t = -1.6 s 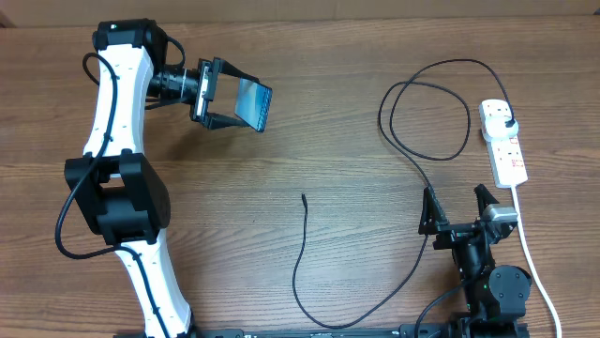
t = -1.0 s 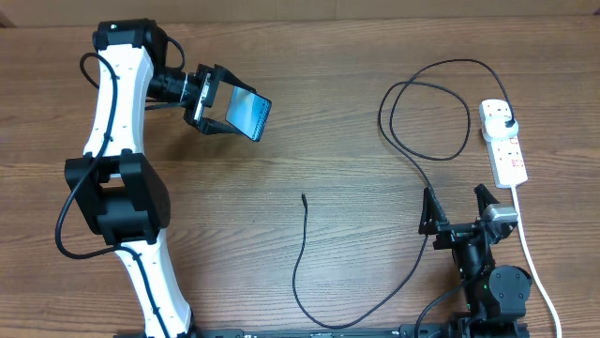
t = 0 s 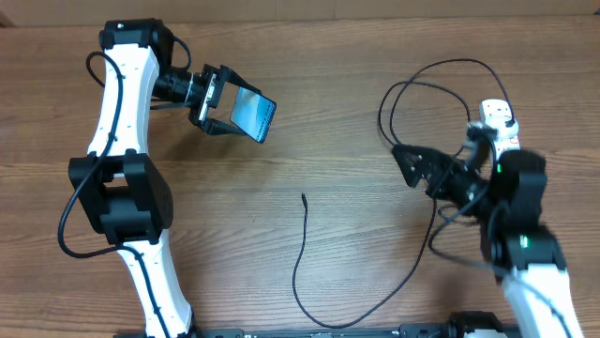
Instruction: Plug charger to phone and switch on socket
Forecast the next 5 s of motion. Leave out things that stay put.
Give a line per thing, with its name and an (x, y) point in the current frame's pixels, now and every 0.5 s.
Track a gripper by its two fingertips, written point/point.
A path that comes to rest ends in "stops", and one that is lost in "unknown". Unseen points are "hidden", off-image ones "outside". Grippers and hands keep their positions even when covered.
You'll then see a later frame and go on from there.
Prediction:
blue-screen Galaxy phone: (253, 115) (270, 121) (286, 126) (323, 135) (352, 140) (361, 140) (364, 138) (365, 137) (365, 137) (362, 137) (358, 124)
robot's left gripper: (247, 127)/(258, 92) (249, 135)/(264, 102) (273, 140)/(289, 110) (315, 142)/(331, 112) (347, 150)/(364, 120) (349, 149)/(365, 118) (350, 148)/(366, 118) (350, 147)/(366, 116) (350, 147)/(366, 116) (349, 154)/(374, 112) (320, 140)/(346, 100)
robot's right gripper: (396, 150)/(424, 158) (365, 138)/(372, 150) (354, 141)/(364, 155) (346, 134)/(359, 154) (347, 134)/(360, 153) (350, 138)/(357, 149) (353, 141)/(357, 147) (355, 142)/(357, 145) (356, 143)/(357, 144) (355, 143)/(356, 144) (355, 136)/(356, 137)

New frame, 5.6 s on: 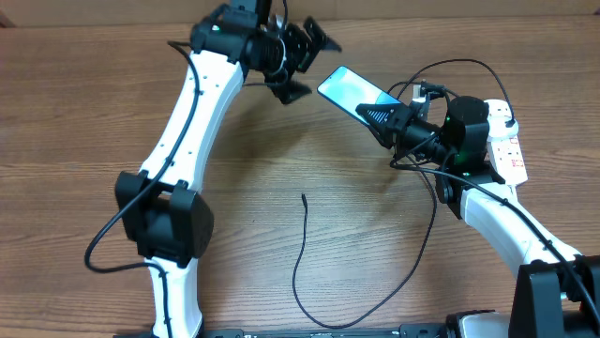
blue-screen Galaxy phone: (360, 99) (365, 79) (373, 72) (375, 70) (372, 71) (371, 73) (370, 75) (370, 76) (367, 80) (350, 71) (294, 76)
robot's left gripper: (311, 86)/(338, 46) (315, 65)/(341, 24) (333, 70)/(362, 28) (331, 75)/(358, 31) (331, 75)/(358, 31) (337, 65)/(353, 39) (342, 63)/(354, 42) (349, 52)/(353, 46) (348, 54)/(348, 54) (324, 44)/(324, 43) (266, 39)/(266, 39)
robot's right gripper: (360, 110)/(360, 110) (366, 88)/(366, 89) (370, 80)/(370, 80) (372, 77)/(371, 77) (368, 77)/(368, 77) (366, 78)/(366, 78) (365, 79)/(365, 79) (365, 80)/(364, 80) (370, 70)/(360, 87) (377, 57)/(353, 99) (361, 78)/(351, 109)

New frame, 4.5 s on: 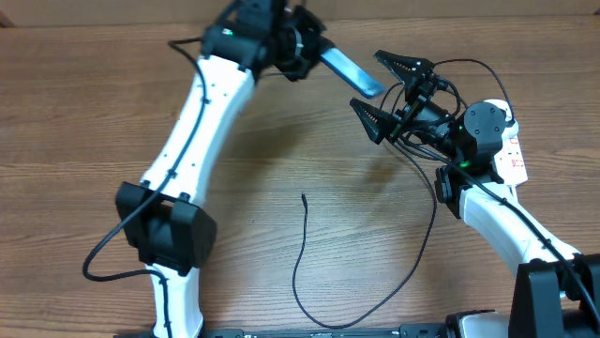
blue-screen Galaxy phone: (350, 71) (294, 76) (238, 80) (227, 81) stops
robot's left gripper: (324, 44)/(324, 43) (266, 39)/(266, 39) (234, 51)/(234, 51) (229, 50)/(229, 50) stops
robot's right gripper: (377, 57)/(353, 99) (361, 78)/(351, 109) (353, 94)/(352, 120) (338, 87)/(348, 120) (327, 151)/(368, 167) (300, 183)/(345, 184) (291, 197)/(332, 194) (291, 206)/(330, 201) (293, 210)/(325, 204) (300, 210)/(318, 207) (301, 211)/(317, 208)

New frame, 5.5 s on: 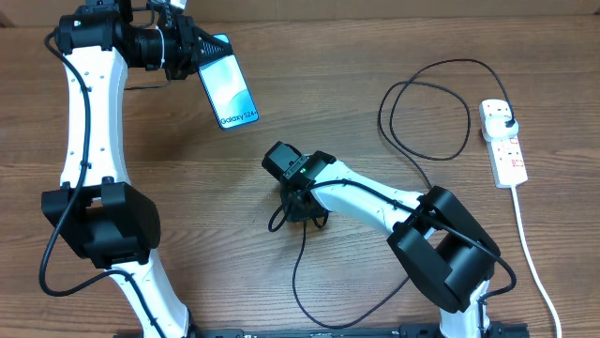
blue-screen Galaxy phone: (226, 82) (226, 82) (228, 81) (230, 45) (230, 30) (237, 29) (245, 31) (234, 34) (237, 36) (243, 37) (247, 38)
black charger cable: (410, 170) (410, 168) (410, 165) (405, 156) (403, 150) (397, 149) (393, 149) stops
robot's left gripper: (229, 50)/(229, 50) (229, 50)/(229, 50) (231, 47)/(231, 47) outside outside outside outside outside outside outside outside
robot's right gripper: (304, 211)/(310, 210) (304, 210)/(304, 210) (316, 177)/(316, 177) (294, 142)/(294, 142) (289, 116)/(289, 116) (281, 98)/(281, 98) (263, 103)/(263, 103) stops

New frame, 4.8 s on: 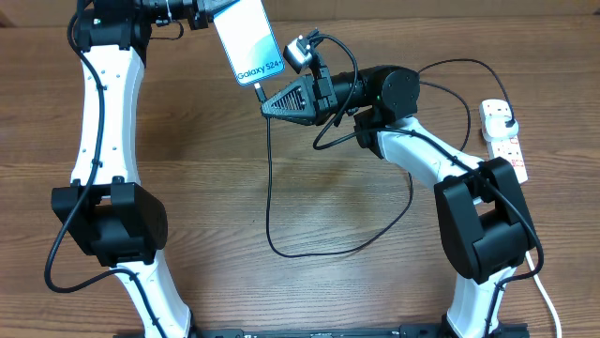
robot's right gripper: (264, 108)/(264, 108) (264, 108)/(264, 108) (265, 105)/(265, 105) (272, 100)/(272, 100) (271, 98)/(271, 98) (274, 96)/(274, 96) stops

